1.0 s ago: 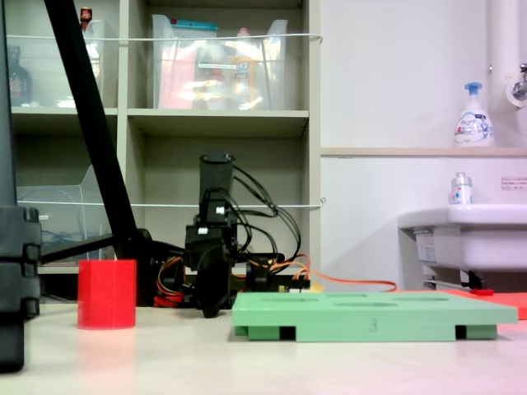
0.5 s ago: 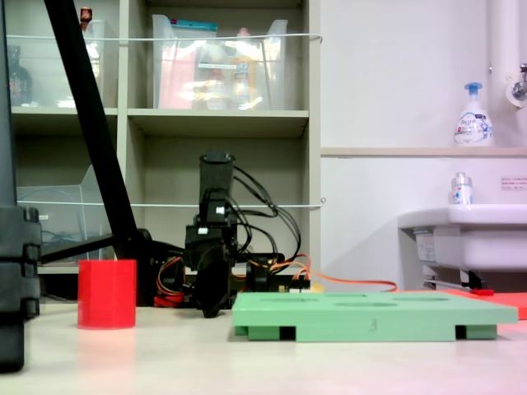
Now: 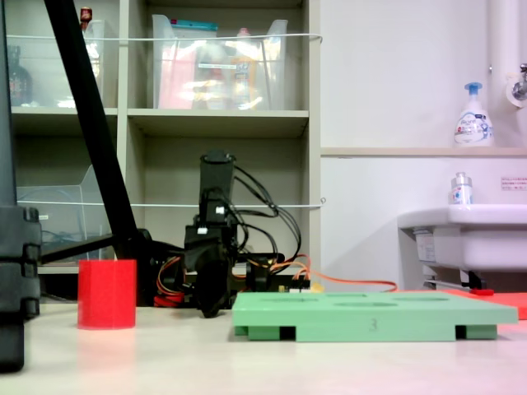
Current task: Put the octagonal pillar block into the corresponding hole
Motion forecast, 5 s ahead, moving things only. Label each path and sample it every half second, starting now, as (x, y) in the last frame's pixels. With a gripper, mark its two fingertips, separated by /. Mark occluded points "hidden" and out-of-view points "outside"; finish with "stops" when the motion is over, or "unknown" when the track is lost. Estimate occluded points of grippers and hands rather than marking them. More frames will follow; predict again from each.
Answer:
black robot gripper: (209, 316)/(211, 314) (145, 257)/(196, 265) (108, 221)/(164, 238) (67, 197)/(141, 243) (65, 203)/(144, 250) (59, 219)/(143, 267) (51, 241)/(140, 291) (39, 261)/(143, 305) (45, 264)/(143, 303) (72, 268)/(139, 290) (72, 265)/(137, 286)

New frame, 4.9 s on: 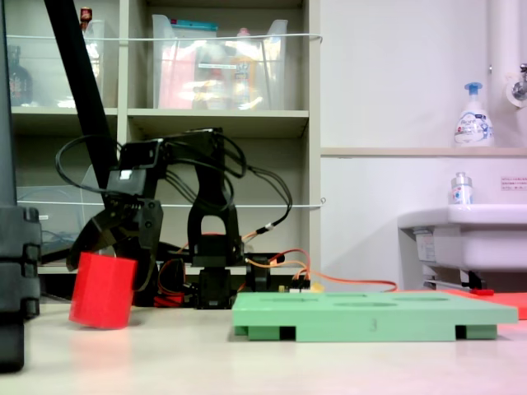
red octagonal block: (103, 290) (102, 275) (119, 252) (212, 231) (313, 233) (354, 252) (361, 267) (367, 277) (367, 290) (368, 295) (368, 298)
black robot gripper: (70, 268)/(137, 290) (78, 250)/(140, 272) (100, 224)/(159, 247) (186, 211)/(250, 218) (279, 222)/(348, 211) (317, 242)/(387, 227) (323, 253)/(394, 244) (330, 263)/(402, 256) (330, 273)/(403, 270) (311, 268)/(404, 278) (315, 216)/(386, 223)

